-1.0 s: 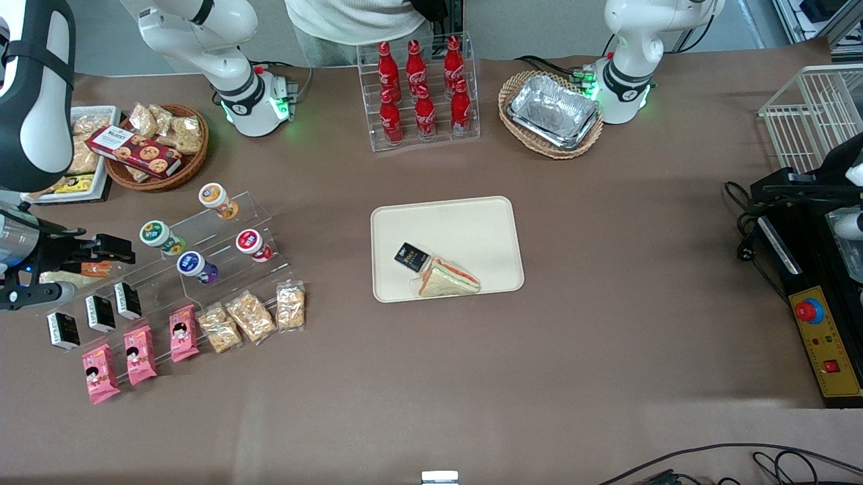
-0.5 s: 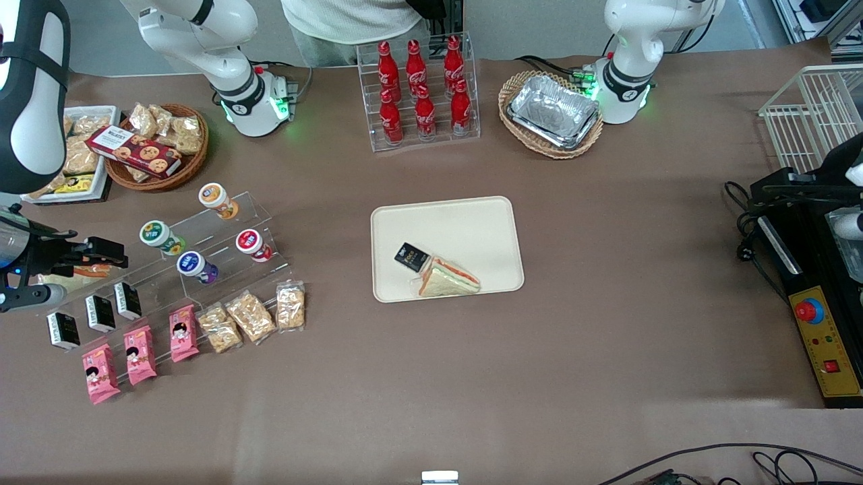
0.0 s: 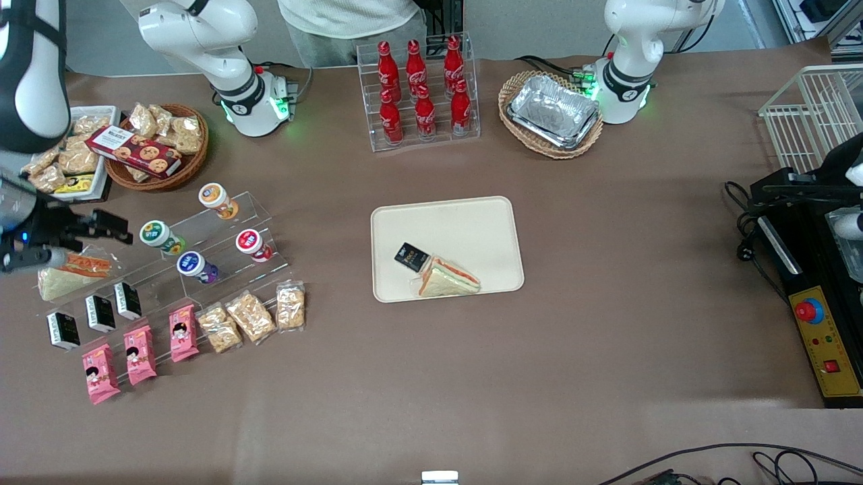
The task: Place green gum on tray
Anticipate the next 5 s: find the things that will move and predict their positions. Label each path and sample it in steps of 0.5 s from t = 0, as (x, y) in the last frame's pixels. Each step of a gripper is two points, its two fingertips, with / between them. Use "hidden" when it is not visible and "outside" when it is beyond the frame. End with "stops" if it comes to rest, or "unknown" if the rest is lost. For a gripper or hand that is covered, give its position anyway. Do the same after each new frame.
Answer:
green gum bottle: (162, 238) (162, 238) (162, 238) (162, 238) (162, 239) (159, 240) (154, 241) (166, 210) (271, 202) (351, 211) (384, 220)
gripper: (85, 246)/(130, 238) (95, 222)/(136, 215) (117, 228)/(156, 222) (133, 234)/(170, 229) (136, 236)/(172, 232) (143, 238)/(166, 236) (135, 237)/(158, 234) (143, 203)/(170, 203) (253, 188)/(280, 191) (343, 203)/(366, 208) (373, 215)/(393, 220)

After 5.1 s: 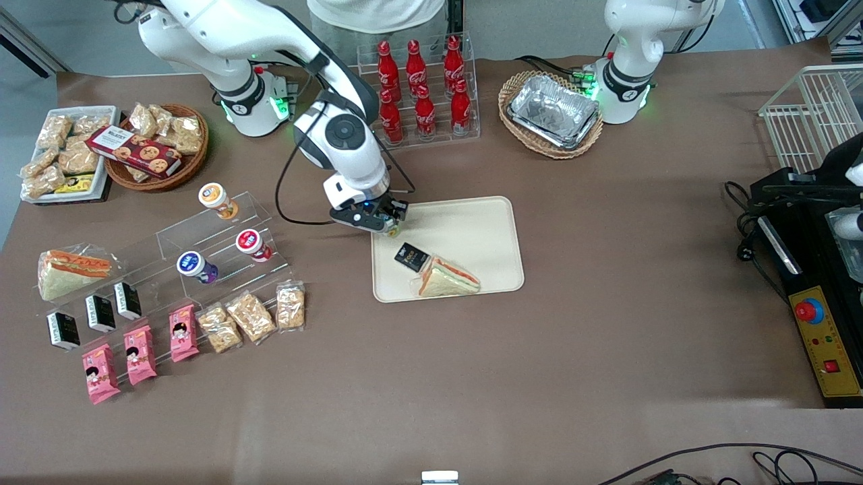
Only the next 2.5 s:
gripper: (377, 216)/(398, 221) (381, 221)/(401, 226) (359, 219)/(393, 229) (226, 213)/(267, 218) (121, 220)/(163, 223) (85, 227)/(132, 226)

